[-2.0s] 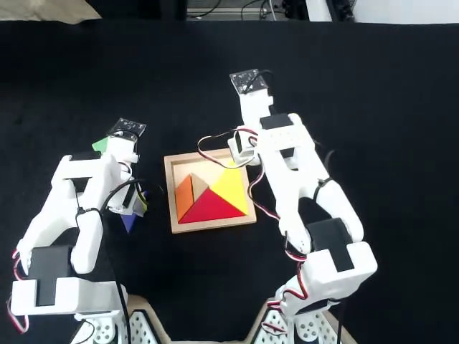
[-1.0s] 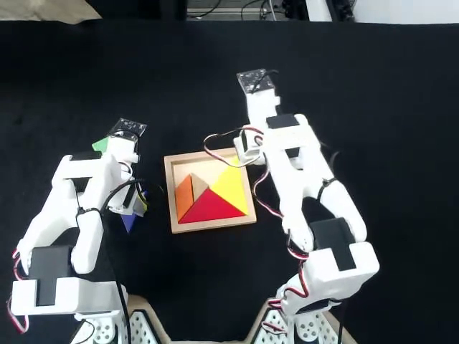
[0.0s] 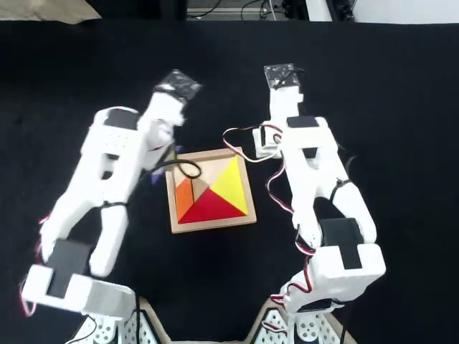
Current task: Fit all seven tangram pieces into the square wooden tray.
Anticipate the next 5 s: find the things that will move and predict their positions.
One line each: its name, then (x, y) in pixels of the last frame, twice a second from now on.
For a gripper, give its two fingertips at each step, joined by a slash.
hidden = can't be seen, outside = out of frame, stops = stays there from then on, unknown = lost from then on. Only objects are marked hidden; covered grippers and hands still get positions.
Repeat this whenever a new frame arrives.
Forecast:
purple triangle: (160, 161) (178, 162) (182, 164) (186, 165) (187, 166) (189, 168) (194, 167) (197, 167) (198, 167) (197, 167) (187, 169)
left gripper: (153, 157)/(171, 166) (171, 158)/(189, 169) (174, 160)/(192, 173) (177, 161)/(196, 173) (172, 163)/(190, 174) (166, 166)/(180, 176) (164, 166)/(175, 175) (169, 171)/(181, 180) (170, 154)/(182, 163) (195, 160)/(207, 169) (182, 160)/(193, 169)
right gripper: (282, 160)/(289, 159) (282, 161)/(289, 160) (282, 161)/(289, 161) (282, 161)/(289, 161) (282, 161)/(289, 161) (282, 161)/(289, 161) (282, 161)/(289, 161) (282, 161)/(289, 161) (282, 161)/(289, 161) (289, 161)/(296, 160) (291, 161)/(298, 160)

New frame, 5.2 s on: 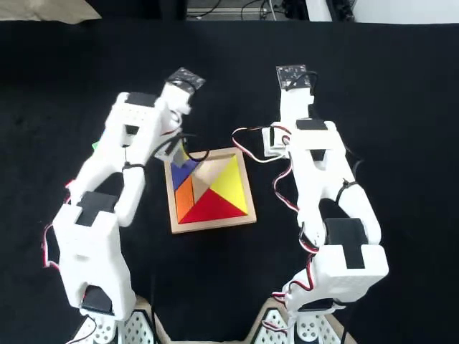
green square: (106, 149) (106, 149) (106, 149) (106, 149) (106, 149) (107, 144) (109, 132) hidden hidden hidden hidden
left gripper: (170, 158)/(181, 167) (137, 154)/(154, 165) (104, 149)/(126, 163) (90, 145)/(114, 163) (92, 142)/(114, 164) (99, 136)/(114, 159) (116, 129)/(134, 149) (184, 158)/(203, 176) (197, 165)/(217, 183) stops

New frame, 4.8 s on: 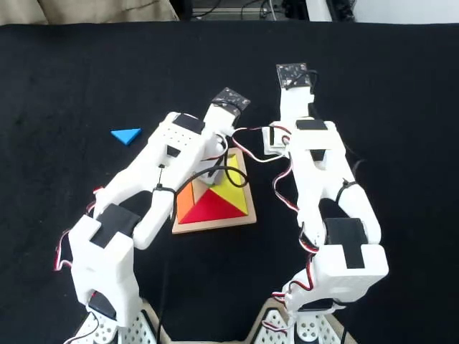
left gripper: (196, 168)/(217, 185) (195, 168)/(217, 185) (191, 168)/(220, 188) (195, 165)/(216, 178) (197, 163)/(210, 170) (189, 162)/(202, 169) (188, 162)/(201, 170) (184, 170)/(196, 178) (182, 171)/(194, 178) (180, 174)/(192, 182) (178, 176)/(190, 185)

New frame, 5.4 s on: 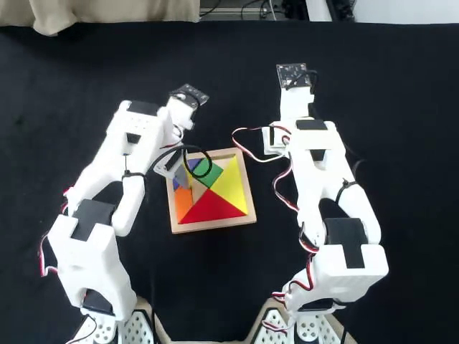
left gripper: (177, 178)/(189, 188) (201, 158)/(214, 165) (203, 156)/(216, 163) (178, 149)/(190, 158) (149, 140)/(160, 151) (121, 131)/(130, 144) (116, 130)/(127, 149) (118, 130)/(131, 158) (118, 131)/(131, 153) (125, 130)/(134, 144) (163, 138)/(171, 152)

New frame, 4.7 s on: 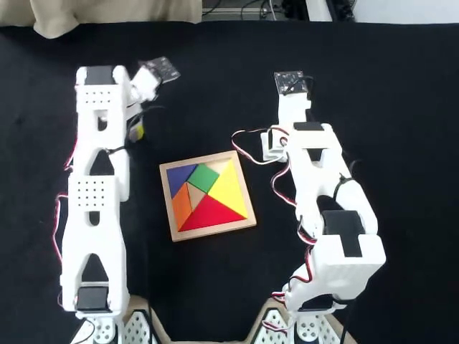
left gripper: (129, 127)/(138, 141) (186, 145)/(193, 159) (213, 163)/(216, 178) (214, 166)/(217, 189) (211, 164)/(215, 197) (208, 159)/(214, 188) (209, 151)/(217, 175) (168, 128)/(183, 136) (102, 173)/(124, 178) (91, 214)/(118, 213) (92, 216)/(121, 214)
right gripper: (290, 165)/(297, 164) (291, 166)/(298, 165) (318, 164)/(326, 165) (321, 164)/(328, 166) (321, 164)/(328, 166) (321, 164)/(328, 166) (321, 164)/(328, 166) (318, 168)/(325, 169) (297, 198)/(304, 196) (280, 206)/(287, 203) (262, 205)/(269, 202)

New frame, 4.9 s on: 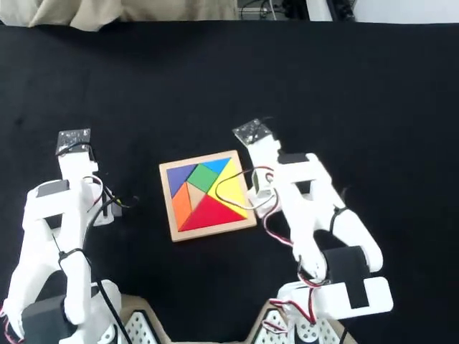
left gripper: (92, 216)/(120, 215) (93, 215)/(123, 212) (98, 214)/(128, 211) (32, 138)/(99, 125) (18, 148)/(72, 134) (54, 102)/(100, 96) (77, 157)/(117, 150) (99, 212)/(133, 204) (105, 237)/(130, 232) (100, 242)/(118, 240) (100, 242)/(118, 240)
right gripper: (264, 205)/(271, 201) (255, 206)/(262, 202) (246, 205)/(253, 201) (336, 128)/(344, 126) (340, 120)/(348, 120) (303, 103)/(381, 101) (303, 163)/(354, 163) (304, 223)/(326, 224) (304, 248)/(315, 248) stops

